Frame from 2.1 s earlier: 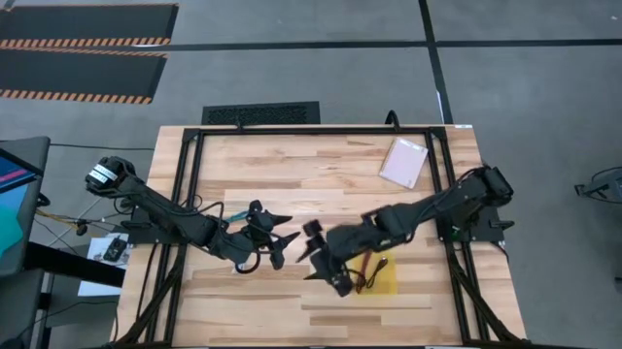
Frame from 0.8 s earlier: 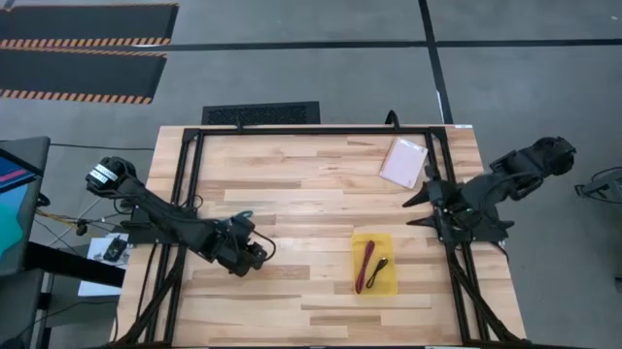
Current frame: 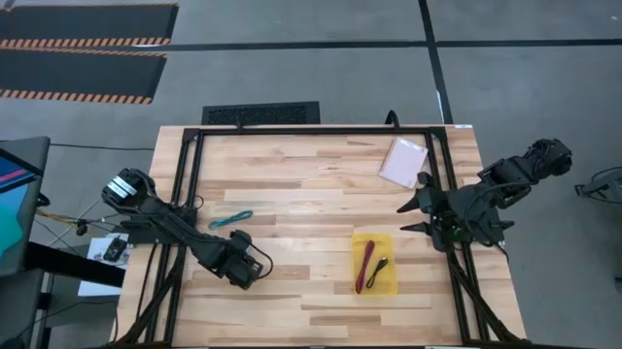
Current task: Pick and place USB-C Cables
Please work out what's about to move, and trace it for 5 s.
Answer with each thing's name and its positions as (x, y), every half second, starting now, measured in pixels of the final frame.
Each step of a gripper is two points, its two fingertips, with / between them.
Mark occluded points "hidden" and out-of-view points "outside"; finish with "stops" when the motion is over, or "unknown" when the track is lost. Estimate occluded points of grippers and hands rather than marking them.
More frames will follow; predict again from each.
white coiled cable: hidden hidden (288, 245) (315, 243) (319, 232) (323, 217) (323, 215) (323, 212) (323, 209) (324, 203) (325, 199)
robot's left gripper: (237, 255)/(249, 262) (245, 260)/(246, 261) (272, 253)/(272, 253) (319, 252)/(319, 252) (319, 241)/(319, 241) (324, 228)/(324, 228) (325, 224)/(325, 224) (325, 217)/(325, 217) (326, 217)/(326, 217) (326, 213)/(326, 213) (327, 208)/(327, 208)
robot's right gripper: (400, 230)/(397, 212) (397, 231)/(394, 213) (382, 237)/(381, 220) (362, 239)/(360, 221) (355, 228)/(353, 211) (334, 233)/(332, 212) (330, 229)/(328, 205) (330, 229)/(328, 205) (329, 223)/(327, 199) (328, 218)/(327, 195) (326, 211)/(326, 190)

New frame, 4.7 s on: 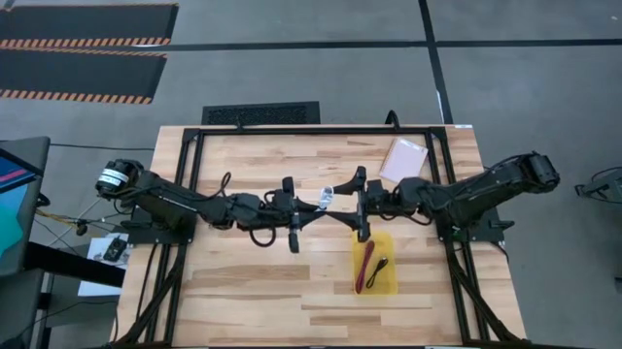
white coiled cable: (325, 200) (325, 198) (325, 196) (325, 193) (323, 189) (324, 190) (329, 190) (336, 189) (338, 189) stops
robot's left gripper: (327, 210)/(327, 210) (327, 208)/(327, 208) (326, 207)/(326, 207) (326, 204)/(326, 204) (325, 198)/(325, 198) (326, 201)/(326, 201) (327, 197)/(327, 197) (337, 203)/(337, 203) (339, 200)/(339, 200) (339, 203)/(339, 203) (338, 202)/(340, 212)
robot's right gripper: (326, 212)/(326, 190) (326, 210)/(326, 191) (326, 201)/(326, 199) (326, 205)/(326, 196) (325, 208)/(326, 189) (325, 200)/(327, 183) (325, 200)/(327, 183) (325, 196)/(326, 178) (325, 198)/(326, 185) (325, 194)/(325, 192) (325, 192)/(325, 190)

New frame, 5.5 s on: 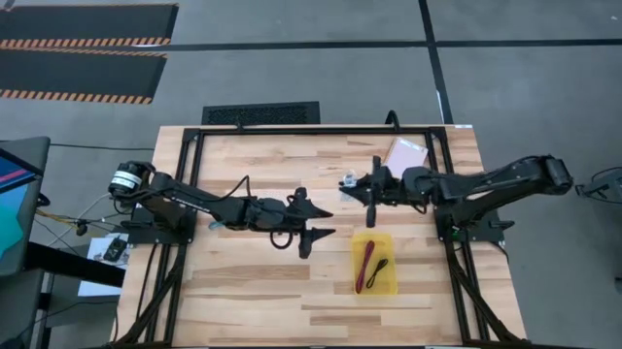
white coiled cable: (349, 186) (371, 222) (378, 236) (378, 253) (375, 265) (373, 272) hidden hidden hidden hidden hidden
robot's left gripper: (333, 215)/(335, 229) (330, 225)/(332, 239) (330, 229)/(331, 243) (328, 228)/(330, 241) (326, 229)/(328, 242) stops
robot's right gripper: (338, 189)/(338, 187) (363, 221)/(362, 219) (370, 239)/(369, 237) (372, 253)/(370, 252) (373, 267)/(371, 265) (376, 270)/(374, 269) (376, 268)/(373, 267) (376, 266)/(373, 264) stops

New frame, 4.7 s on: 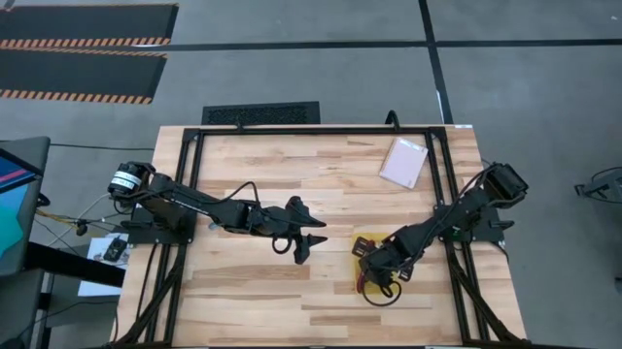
robot's left gripper: (324, 225)/(327, 238) (324, 225)/(327, 238) (324, 225)/(327, 238) (324, 225)/(327, 238) (324, 225)/(327, 238) (324, 226)/(327, 238) (323, 224)/(326, 237) (304, 211)/(309, 223) (300, 208)/(305, 219) (297, 202)/(304, 212) (277, 202)/(284, 213)
robot's right gripper: (373, 266)/(370, 265) (374, 266)/(371, 264) (374, 266)/(371, 264) (375, 267)/(370, 263) (375, 269)/(366, 262) (377, 267)/(367, 261) (376, 258)/(368, 250) (376, 241)/(371, 231) (344, 217)/(344, 206) (334, 194)/(335, 182) (357, 190)/(358, 179)

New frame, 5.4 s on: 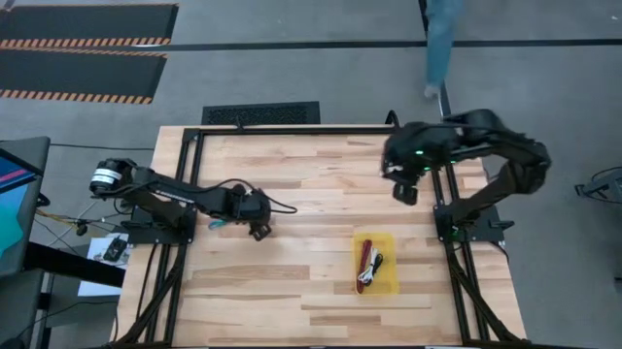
teal coiled cable: (230, 219) hidden hidden hidden (266, 207) (276, 204) (293, 206) (309, 214) (324, 220) (328, 218) (328, 216)
robot's left gripper: (258, 207)/(265, 217) (242, 211)/(249, 220) (230, 213)/(238, 222) (232, 222)/(234, 223) (254, 216)/(255, 216) (275, 202)/(275, 202) (294, 206)/(294, 206) (310, 216)/(310, 216) (326, 219)/(326, 220) (330, 218)/(330, 218) (331, 216)/(331, 217)
robot's right gripper: (381, 179)/(383, 167) (400, 174)/(404, 164) (387, 194)/(390, 183) (382, 207)/(384, 195) (378, 201)/(380, 189) (399, 193)/(401, 184) (374, 199)/(375, 190) (341, 216)/(343, 198) (329, 222)/(331, 204) (327, 215)/(330, 197) (327, 212)/(328, 207)

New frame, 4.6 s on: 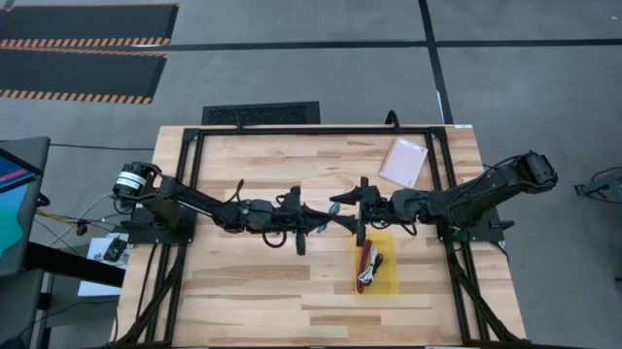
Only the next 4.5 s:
teal coiled cable: (328, 217) (328, 216) hidden hidden hidden (384, 262) stops
robot's left gripper: (331, 218)/(331, 218) (331, 217)/(331, 218) (327, 222)/(328, 230) (321, 229)/(323, 239) (320, 229)/(322, 239) stops
robot's right gripper: (327, 215)/(330, 198) (327, 211)/(327, 210) (346, 192)/(346, 192) (372, 232)/(372, 232) (379, 274)/(379, 274) (382, 277)/(381, 277) (386, 273)/(385, 273) (388, 275)/(385, 274) (386, 273)/(383, 272) (388, 276)/(380, 273)

